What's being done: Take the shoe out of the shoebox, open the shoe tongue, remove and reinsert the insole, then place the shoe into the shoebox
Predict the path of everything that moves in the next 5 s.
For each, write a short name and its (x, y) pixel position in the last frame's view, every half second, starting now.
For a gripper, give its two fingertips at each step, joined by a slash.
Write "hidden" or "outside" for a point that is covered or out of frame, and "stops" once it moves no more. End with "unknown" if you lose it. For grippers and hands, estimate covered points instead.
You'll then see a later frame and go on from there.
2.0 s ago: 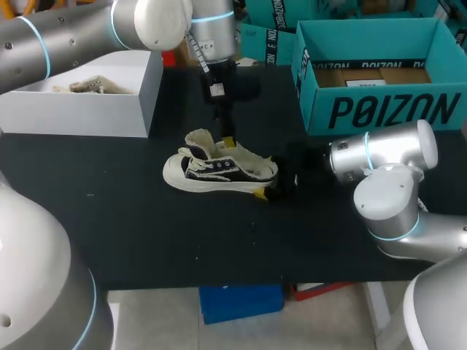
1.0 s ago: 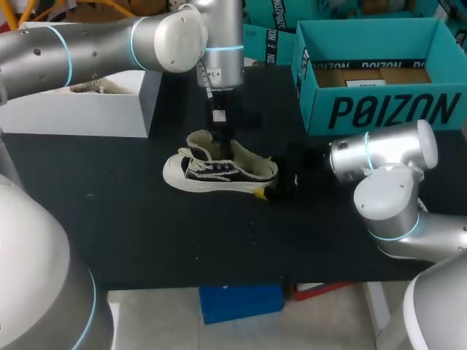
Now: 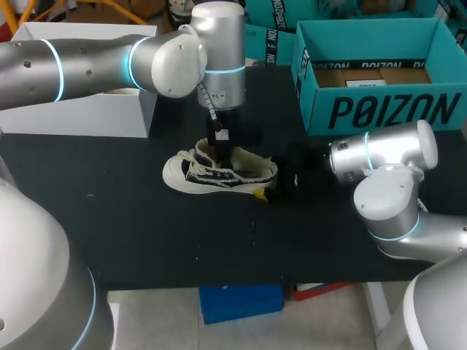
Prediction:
robot's left gripper: (230, 183)/(230, 183) (228, 183)/(228, 183) (228, 182)/(228, 182) (228, 180)/(228, 182) (228, 182)/(229, 185) (227, 177)/(227, 182) (227, 169)/(228, 173) (231, 168)/(232, 169) stops

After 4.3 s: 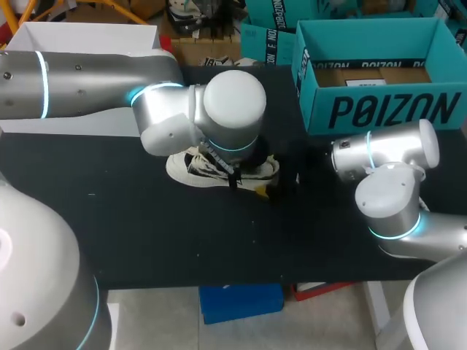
robot's left gripper: (231, 167)/(231, 168) (232, 167)/(232, 168) (239, 164)/(239, 164) (238, 164)/(238, 164) (242, 146)/(242, 146) (243, 146)/(243, 146) (240, 151)/(240, 151) (239, 159)/(239, 159) (235, 169)/(235, 169) (229, 178)/(229, 178) (230, 180)/(230, 182)

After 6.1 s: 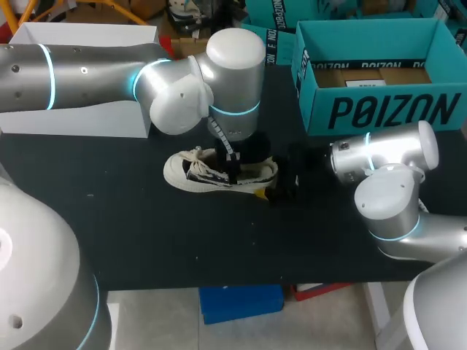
cream insole with blue underside: (226, 173) (226, 172) (226, 172) hidden hidden (228, 167) (227, 164) (226, 161) (226, 161) (227, 165) (227, 168)
robot's left gripper: (232, 181)/(232, 184) (229, 178)/(230, 182) (229, 174)/(230, 177) (229, 168)/(230, 172) (228, 162)/(230, 166) (231, 164)/(231, 164) (228, 164)/(228, 164) (227, 165)/(227, 165) (236, 168)/(236, 169) (258, 177)/(258, 177) (253, 169)/(253, 169)

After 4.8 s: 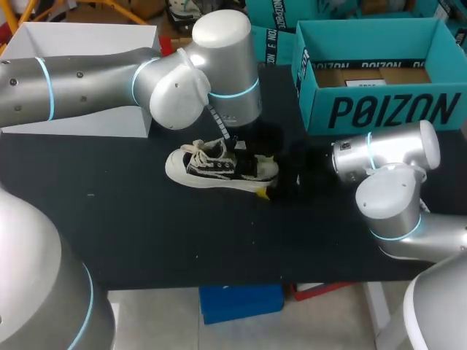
robot's left gripper: (256, 175)/(256, 175) (247, 153)/(247, 153) (241, 151)/(241, 151) (239, 149)/(239, 149) (235, 157)/(235, 157) (234, 172)/(234, 172) (231, 178)/(231, 178) (229, 180)/(229, 180) (230, 179)/(230, 179) (231, 179)/(231, 181) (231, 180)/(231, 183)

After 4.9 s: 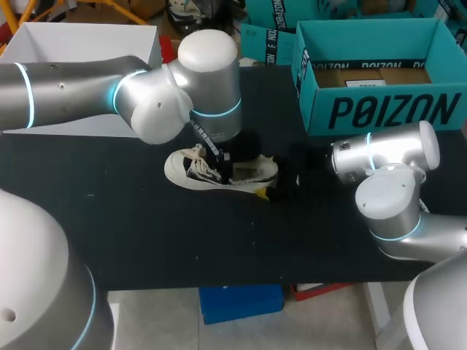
robot's left gripper: (230, 180)/(231, 183) (230, 179)/(231, 185) (228, 178)/(229, 182) (230, 174)/(232, 181) (232, 170)/(234, 177) (233, 173)/(233, 174) (232, 174)/(232, 174) (234, 176)/(234, 177) (235, 179)/(235, 180) (241, 185)/(241, 185) (246, 183)/(246, 183)

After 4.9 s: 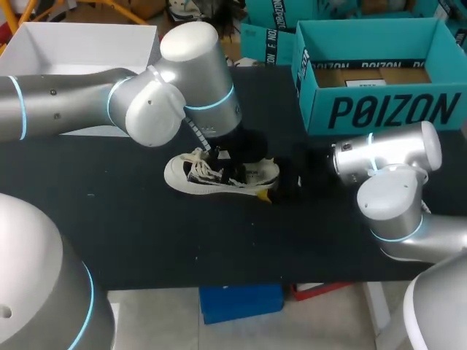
robot's left gripper: (246, 184)/(246, 184) (245, 178)/(245, 178) (240, 168)/(240, 168) (239, 155)/(239, 155) (240, 152)/(240, 152) (235, 162)/(235, 162) (231, 173)/(231, 173) (234, 178)/(234, 178) (236, 183)/(236, 183) (237, 178)/(236, 185) (235, 179)/(236, 186)

